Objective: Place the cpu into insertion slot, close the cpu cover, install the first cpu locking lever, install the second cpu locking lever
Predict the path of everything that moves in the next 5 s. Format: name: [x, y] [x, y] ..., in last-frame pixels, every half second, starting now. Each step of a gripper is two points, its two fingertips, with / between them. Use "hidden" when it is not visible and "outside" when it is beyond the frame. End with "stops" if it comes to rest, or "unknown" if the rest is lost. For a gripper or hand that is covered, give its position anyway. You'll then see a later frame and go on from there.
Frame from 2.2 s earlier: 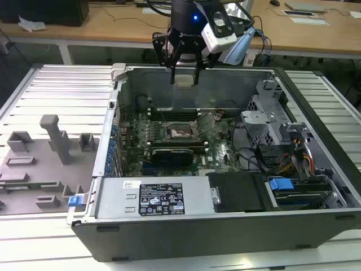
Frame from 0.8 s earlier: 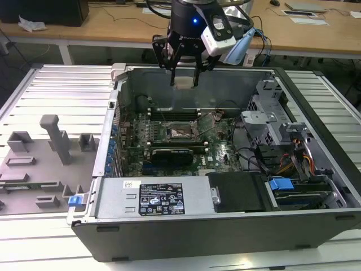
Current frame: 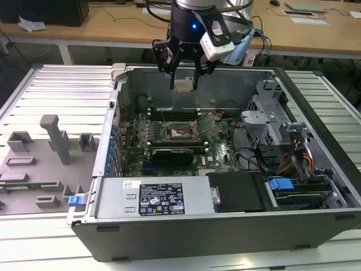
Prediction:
square silver CPU: [183, 86] [183, 87] [183, 89] [182, 91] [182, 93] [181, 94] [180, 96] [180, 99] [180, 101] [180, 104] [181, 105]
gripper: [193, 89]/[174, 88] [193, 90]/[174, 90] [192, 92]/[174, 91] [192, 93]/[173, 93] [191, 95]/[173, 95] [191, 97]/[172, 96] [191, 98]/[172, 98] [190, 101]/[172, 100] [190, 104]/[172, 104] [190, 107]/[173, 105] [191, 108]/[173, 106]

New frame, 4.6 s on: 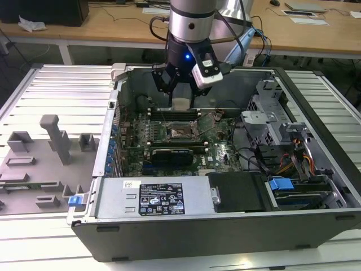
square silver CPU: [180, 104] [181, 105] [181, 106] [181, 107] [181, 108] [182, 109] [182, 110] [182, 111] stops
gripper: [190, 107]/[173, 106] [191, 108]/[173, 106] [191, 110]/[174, 106] [192, 111]/[175, 106] [192, 112]/[176, 107] [192, 114]/[177, 107] [192, 115]/[179, 107] [192, 116]/[180, 107] [192, 117]/[181, 108] [192, 119]/[182, 108] [191, 120]/[184, 109]

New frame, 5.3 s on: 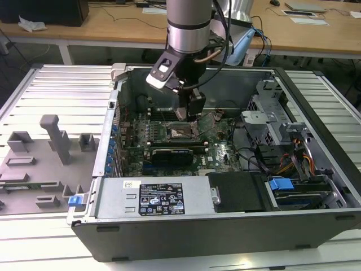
square silver CPU: [184, 113] [184, 113] [186, 114] [187, 115] [186, 117] [186, 118] [185, 120] [185, 122] [186, 124] [184, 125] [183, 127]
gripper: [191, 121]/[185, 109] [190, 122]/[186, 110] [189, 123]/[187, 111] [189, 124]/[188, 112] [188, 125]/[189, 113] [187, 125]/[190, 114] [186, 127]/[189, 115] [187, 129]/[188, 117] [187, 132]/[186, 119] [185, 132]/[183, 120] [184, 134]/[183, 122]

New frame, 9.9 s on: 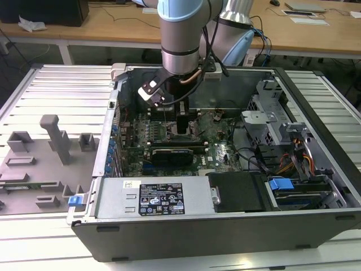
gripper: [183, 133]/[182, 119] [182, 129]/[182, 125] [182, 127]/[182, 126] [182, 124]/[182, 124] [183, 120]/[183, 120] [183, 115]/[183, 115] [183, 113]/[183, 113] [183, 113]/[183, 113] [183, 113]/[183, 113] [188, 113]/[188, 113] [204, 113]/[204, 112]

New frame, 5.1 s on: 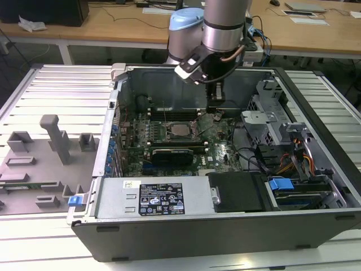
metal CPU socket cover: [205, 124] [205, 124] [205, 124] [205, 124] [203, 123] [201, 121] [199, 121] [196, 122] [191, 125] [186, 127] [181, 130]
gripper: [209, 113]/[209, 112] [218, 113]/[218, 113] [221, 116]/[221, 116] [220, 118]/[220, 118] [220, 119]/[220, 118] [215, 119]/[215, 119] [213, 119]/[213, 118] [208, 119]/[208, 119] [201, 119]/[201, 119] stops

